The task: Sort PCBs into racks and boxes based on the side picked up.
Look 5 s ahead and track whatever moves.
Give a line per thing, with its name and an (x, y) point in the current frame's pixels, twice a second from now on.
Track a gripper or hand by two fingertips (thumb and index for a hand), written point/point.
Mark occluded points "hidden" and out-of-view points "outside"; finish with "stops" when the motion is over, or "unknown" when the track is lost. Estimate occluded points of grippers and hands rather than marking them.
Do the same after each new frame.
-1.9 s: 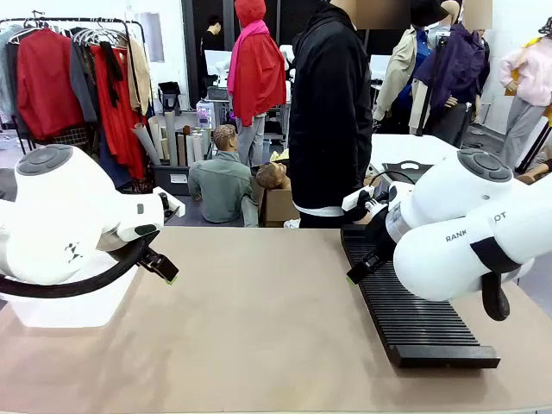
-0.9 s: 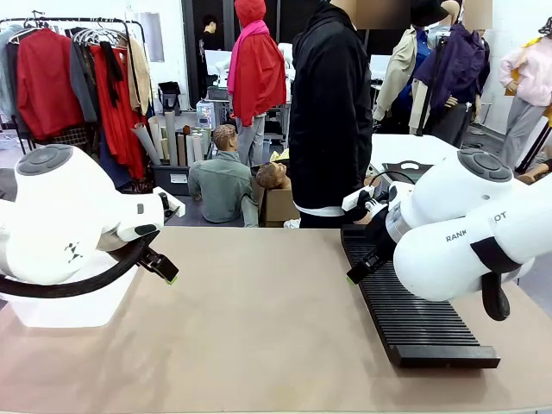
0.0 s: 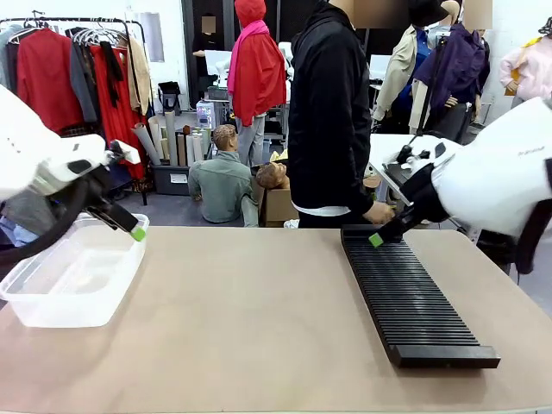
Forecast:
dark tray: (424, 179) (424, 179) (424, 177) (409, 164) (372, 170) (335, 177) (285, 184) (268, 190) (274, 196) stops
green circuit board: hidden hidden hidden (420, 176) (364, 179) (308, 182) (257, 186) (240, 189) (244, 196) (249, 193) (252, 189)
green circuit board: hidden (419, 175) (421, 173) (404, 160) (374, 167) (345, 174) (304, 183) (291, 191) (296, 198) stops
hand on the left: (393, 210)/(392, 218) (436, 183)/(440, 191) (438, 183)/(441, 195) (417, 176)/(413, 184) (348, 179)/(348, 188) (278, 183)/(283, 193) (222, 177)/(226, 190) (227, 175)/(210, 183) (257, 186)/(221, 190) (259, 190)/(231, 190) (253, 185)/(237, 184)
hand on the right: (373, 179)/(379, 184) (393, 157)/(400, 155) (398, 160)/(404, 159) (386, 148)/(393, 150) (375, 154)/(383, 154) (364, 160)/(372, 158) (337, 173)/(341, 178) (329, 183)/(328, 193) (336, 190)/(335, 202) stops
robot's left gripper: (145, 241)/(122, 229) (126, 210)/(113, 204) (89, 191)/(81, 195) (63, 193)/(57, 201) (62, 179)/(56, 193) stops
robot's right gripper: (396, 229)/(371, 244) (425, 205)/(404, 213) (453, 191)/(437, 190) (476, 187)/(465, 179) (492, 196)/(483, 182) (491, 202)/(486, 185) (486, 205)/(484, 188) stops

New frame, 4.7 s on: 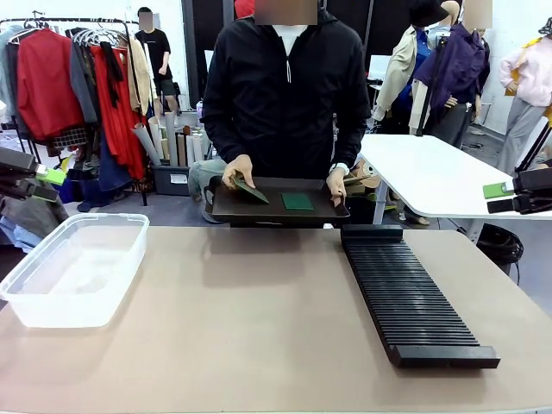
dark tray: (277, 200) (272, 201) (271, 201) (270, 201) (268, 201) (266, 201) (265, 209) (268, 204) (273, 204) stops
green circuit board: (250, 190) (253, 189) (275, 184) (276, 192) (273, 196) (273, 191) (269, 201) (272, 200) (275, 202) (279, 203) (280, 203)
green circuit board: (298, 201) (293, 202) (292, 201) (291, 200) (289, 199) (287, 198) (287, 205) (289, 202) (294, 203) stops
hand on the left: (254, 187)/(235, 185) (252, 184)/(239, 183) (273, 176)/(261, 179) (274, 185)/(262, 186) (271, 187)/(260, 188) (269, 182)/(258, 184) (267, 191)/(254, 192) (270, 189)/(258, 191) (274, 192)/(262, 193) stops
hand on the right: (336, 193)/(336, 205) (332, 194)/(331, 205) (330, 192)/(329, 204) (329, 190)/(328, 201) (324, 188)/(324, 199) (322, 186)/(323, 198) (321, 194)/(322, 205) (325, 190)/(325, 201) (333, 193)/(332, 205) stops
robot's right gripper: (488, 208)/(485, 191) (488, 208)/(485, 191) (488, 208)/(485, 191) (488, 208)/(485, 191) (488, 208)/(485, 191) (488, 208)/(484, 191) (475, 197)/(476, 179) (449, 195)/(452, 176) (430, 194)/(434, 174) (406, 198)/(410, 179) (381, 197)/(385, 179)

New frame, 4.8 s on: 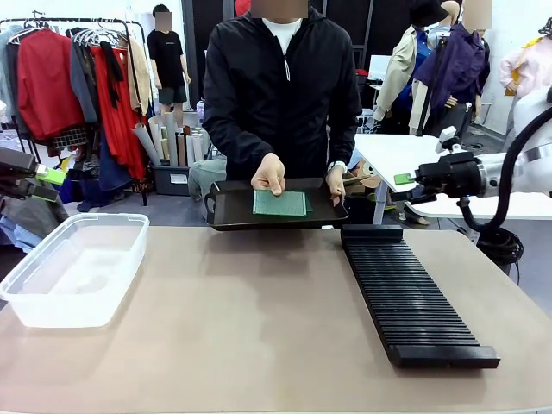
green circuit board: (279, 203) (281, 203) (284, 203) (286, 204) (289, 205) (290, 206) (292, 207) (291, 205) stops
hand on the left: (278, 193)/(266, 193) (279, 193)/(267, 193) (281, 194)/(269, 194) (283, 195)/(271, 195) (285, 195)/(273, 195) (287, 196)/(275, 196) (288, 198)/(276, 197) (288, 195)/(275, 195) stops
robot's right gripper: (393, 198)/(397, 180) (368, 196)/(372, 178) (346, 199)/(350, 181) (330, 200)/(335, 183) (315, 202)/(320, 185) (304, 207)/(308, 191) (299, 203)/(303, 188) (298, 205)/(301, 192) (295, 201)/(297, 195) stops

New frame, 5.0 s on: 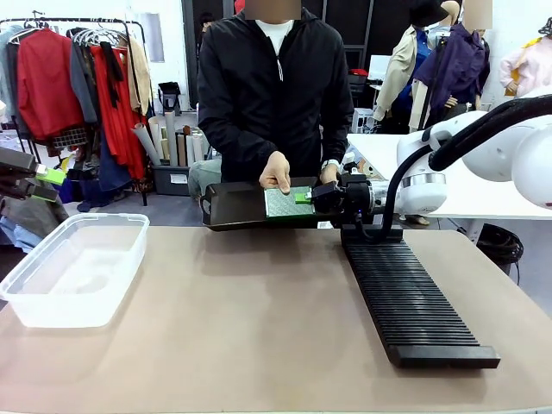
green circuit board: (289, 202) (289, 202) (289, 202) (292, 202) (306, 202) (321, 203) (347, 209) (380, 220) (393, 232) (401, 237) (402, 232)
hand on the left: (286, 191)/(274, 191) (286, 191)/(274, 191) (246, 195)/(235, 198) (205, 199)/(195, 204) (202, 197)/(197, 206) (199, 196)/(199, 208) (198, 194)/(200, 208) stops
robot's right gripper: (295, 199)/(295, 198) (295, 199)/(295, 198) (295, 199)/(295, 198) (295, 199)/(296, 198) (296, 199)/(296, 199) (321, 195)/(321, 194) (354, 208)/(355, 208) (387, 218)/(387, 217) (403, 234)/(403, 234) stops

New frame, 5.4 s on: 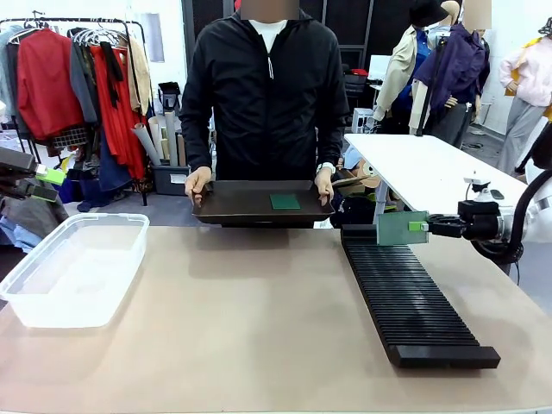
green circuit board: (403, 228) (401, 228) (397, 229) (390, 233) (386, 238) (384, 240) (382, 241) stops
robot's right gripper: (409, 226)/(409, 226) (408, 225)/(409, 225) (404, 227)/(405, 227) (397, 230)/(397, 231) (392, 235)/(392, 236) (389, 238)/(390, 238) (387, 238)/(388, 238) (387, 239)/(387, 239) (385, 242)/(386, 242) stops

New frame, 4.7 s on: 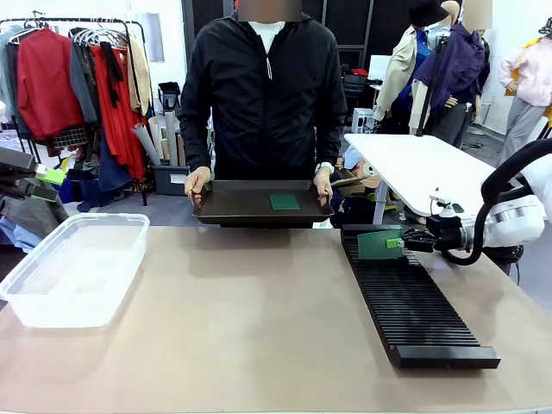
hand on the right: (323, 193)/(323, 205) (323, 193)/(323, 205) (324, 194)/(324, 206) (324, 195)/(324, 207) (327, 195)/(331, 204) (295, 193)/(316, 203) (272, 192)/(303, 202) (278, 194)/(302, 199) (283, 194)/(301, 196) (284, 191)/(299, 194) (282, 187)/(297, 191)
robot's right gripper: (387, 243)/(387, 244) (388, 244)/(389, 245) (389, 245)/(389, 245) (389, 254)/(395, 258) (391, 250)/(404, 258) (394, 248)/(408, 258) (394, 248)/(409, 258) (394, 248)/(409, 258) (394, 248)/(409, 258) (395, 247)/(410, 256) (406, 228)/(419, 233)

